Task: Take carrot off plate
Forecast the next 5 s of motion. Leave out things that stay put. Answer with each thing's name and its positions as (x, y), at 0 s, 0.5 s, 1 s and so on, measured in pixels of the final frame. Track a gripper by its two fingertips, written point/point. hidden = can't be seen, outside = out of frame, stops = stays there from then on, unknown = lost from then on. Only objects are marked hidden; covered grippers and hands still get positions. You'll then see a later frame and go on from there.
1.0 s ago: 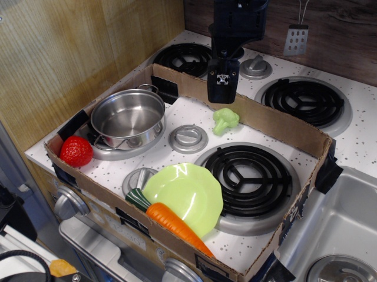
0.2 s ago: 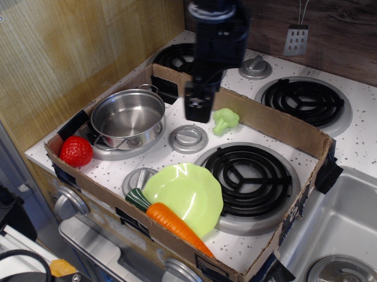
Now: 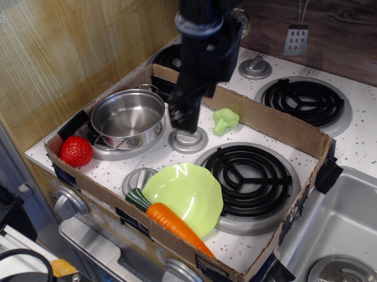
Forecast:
orange toy carrot: (169, 221) (169, 221) (169, 221) (169, 221) (169, 221) (172, 220) (177, 213) (159, 192) (158, 182) (185, 142) (239, 112)
black robot gripper: (184, 129)/(196, 116) (162, 160)/(184, 144) (140, 192)/(172, 171) (152, 203)/(180, 177) (156, 218)/(183, 190) (159, 224)/(186, 194) (163, 228)/(190, 194) (166, 216)/(179, 193) (162, 207)/(174, 186) (192, 167)/(201, 148) (248, 136)/(257, 118)

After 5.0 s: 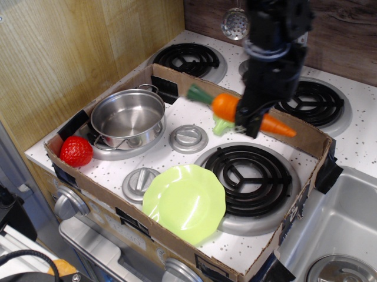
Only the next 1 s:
orange toy carrot: (239, 112) (247, 107) (250, 129)
black robot gripper: (248, 136)/(257, 118) (258, 130)/(267, 112) (260, 154)/(268, 136)

